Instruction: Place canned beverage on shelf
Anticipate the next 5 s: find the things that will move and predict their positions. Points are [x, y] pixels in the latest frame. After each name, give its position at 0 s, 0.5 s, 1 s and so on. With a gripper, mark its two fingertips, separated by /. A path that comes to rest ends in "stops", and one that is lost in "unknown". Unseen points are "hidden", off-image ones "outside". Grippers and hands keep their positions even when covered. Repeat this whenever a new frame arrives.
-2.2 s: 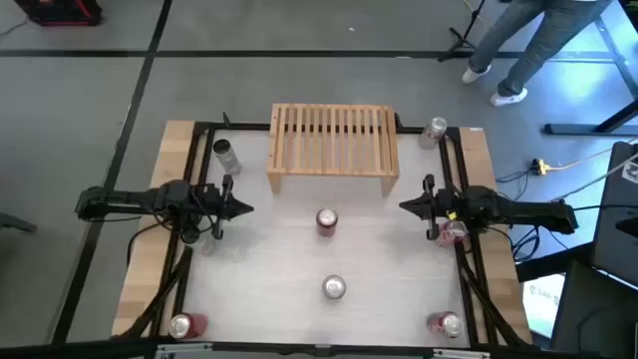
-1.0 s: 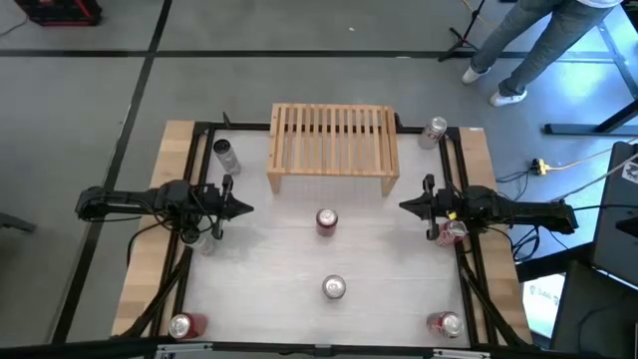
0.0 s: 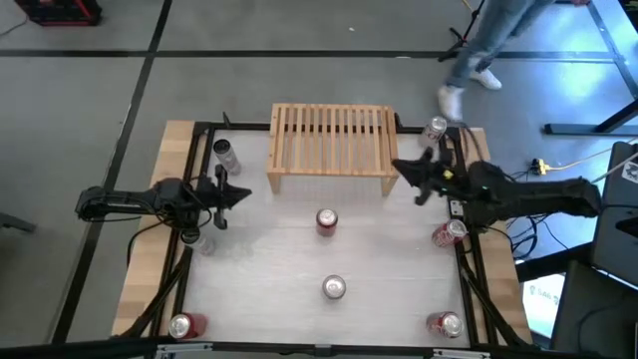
red soda can: [326, 222] [326, 222] [326, 222] [326, 222] [326, 222] [326, 222] [324, 218] [322, 195] [349, 158] [375, 129] [380, 126]
robot's right gripper: [389, 162]/[389, 162] [329, 157]/[329, 157] [309, 206]/[312, 190] [316, 218]/[322, 197] [320, 228]/[324, 207] [322, 229]/[327, 208] [322, 224]/[326, 208] [317, 204]/[320, 186] [351, 157]/[356, 140] [377, 127]/[383, 111] [382, 127]/[387, 112]

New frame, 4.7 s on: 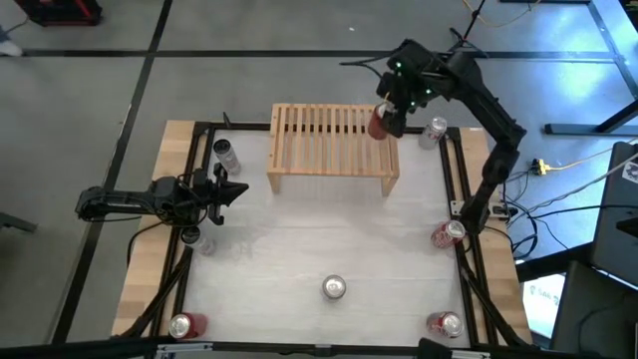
robot's left gripper: [249, 187]/[249, 187] [249, 186]/[249, 186] [249, 183]/[249, 183] [247, 177]/[247, 177] [248, 178]/[248, 180] [245, 177]/[244, 190] [264, 190]/[262, 204] [287, 226]/[280, 242] [281, 227]/[271, 244] [285, 217]/[277, 236] [289, 213]/[279, 243]
robot's right gripper: [380, 122]/[386, 106] [380, 130]/[384, 115] [379, 132]/[385, 112] [379, 120]/[388, 99] [380, 153]/[390, 130] [373, 187]/[385, 163] [354, 228]/[363, 202] [349, 274]/[352, 245] stops

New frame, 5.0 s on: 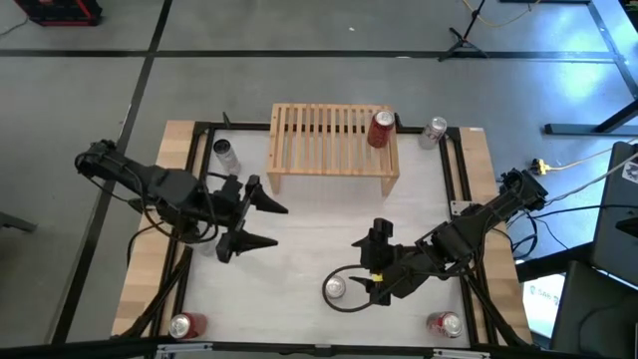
red soda can: [187, 325] [187, 325] [187, 325] [187, 325] [187, 325] [187, 325] [189, 325] [204, 318] hidden hidden hidden
robot's left gripper: [289, 213]/[279, 243] [279, 234]/[268, 263] [228, 283]/[227, 312] [187, 310]/[190, 340] [179, 311]/[181, 342] [179, 309]/[181, 338] [181, 310]/[182, 338] [200, 310]/[197, 332] [253, 261]/[248, 281] [279, 236]/[270, 254] [283, 242]/[274, 259]
robot's right gripper: [350, 276]/[352, 246] [348, 271]/[352, 242] [349, 273]/[352, 243] [350, 275]/[352, 245] [349, 275]/[352, 245] [348, 276]/[351, 246] [348, 276]/[351, 246] [351, 282]/[352, 252] [355, 289]/[357, 258] [354, 287]/[357, 257] [349, 288]/[353, 258]

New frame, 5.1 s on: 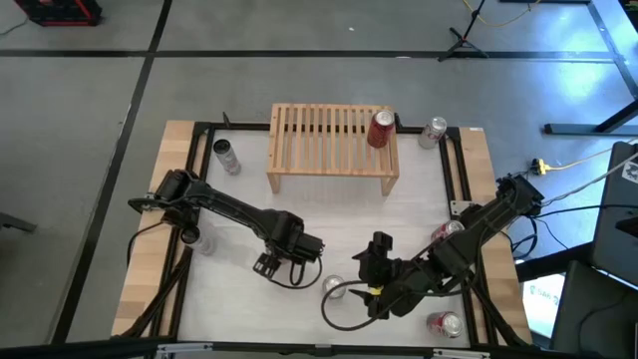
red soda can: hidden hidden [281, 250] [281, 250] [281, 250] [281, 250] [281, 250] [283, 246] [311, 223] [362, 187] [372, 177]
robot's left gripper: [285, 242]/[275, 259] [286, 239]/[274, 260] [273, 227]/[270, 253] [257, 245]/[258, 269] [261, 242]/[266, 264] [262, 234]/[265, 257] [265, 238]/[266, 261] [261, 247]/[259, 270] [252, 244]/[249, 267] stops
robot's right gripper: [349, 288]/[353, 258] [350, 289]/[353, 259] [347, 290]/[350, 261] [315, 263]/[323, 238] [300, 245]/[311, 224] [291, 263]/[298, 241] [273, 261]/[282, 240] [274, 252]/[281, 235] [303, 225]/[315, 208] [359, 182]/[378, 176] [371, 154]/[391, 151]

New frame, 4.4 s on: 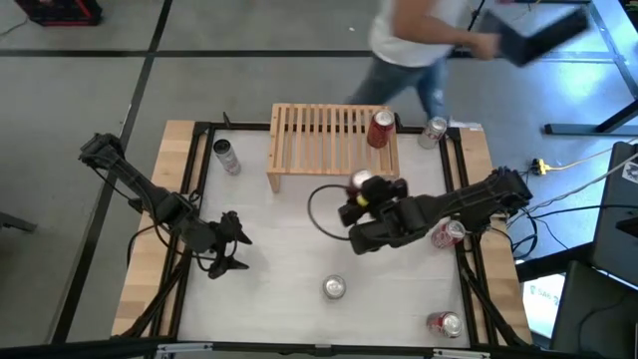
red soda can: [360, 188] [370, 179] [380, 169] [390, 160] [386, 154] stops
robot's left gripper: [252, 245]/[249, 267] [253, 245]/[250, 267] [253, 245]/[250, 267] [254, 244]/[251, 267] [254, 243]/[252, 265] [254, 242]/[252, 265] [255, 243]/[252, 265] [259, 247]/[254, 270] [271, 264]/[266, 287] [278, 273]/[276, 295] [288, 274]/[288, 296]
robot's right gripper: [349, 187]/[368, 179] [369, 160]/[389, 156] [383, 150]/[403, 147] [378, 157]/[396, 155] [376, 152]/[394, 149] [370, 152]/[394, 147] [375, 146]/[398, 137] [369, 201]/[386, 183] [363, 270]/[374, 245] [366, 304]/[370, 279] [350, 295]/[352, 271]

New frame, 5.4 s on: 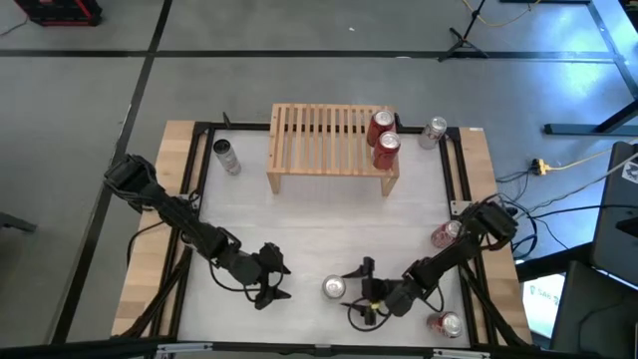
silver soda can: [334, 287] [334, 287] [333, 284] [328, 227] [330, 173] [336, 148] [339, 141] [340, 139] [338, 139] hidden hidden
robot's left gripper: [291, 274]/[291, 296] [292, 273]/[293, 295] [290, 275]/[290, 296] [259, 243]/[257, 265] [243, 210]/[235, 233] stops
robot's right gripper: [341, 301]/[342, 277] [325, 299]/[324, 274] [323, 291]/[324, 271] [308, 239]/[320, 221] [313, 171]/[331, 162] [321, 145]/[340, 141] [329, 139]/[348, 137] [329, 137]/[349, 135] [324, 131]/[346, 127] [327, 120]/[348, 115] [336, 124]/[356, 120]

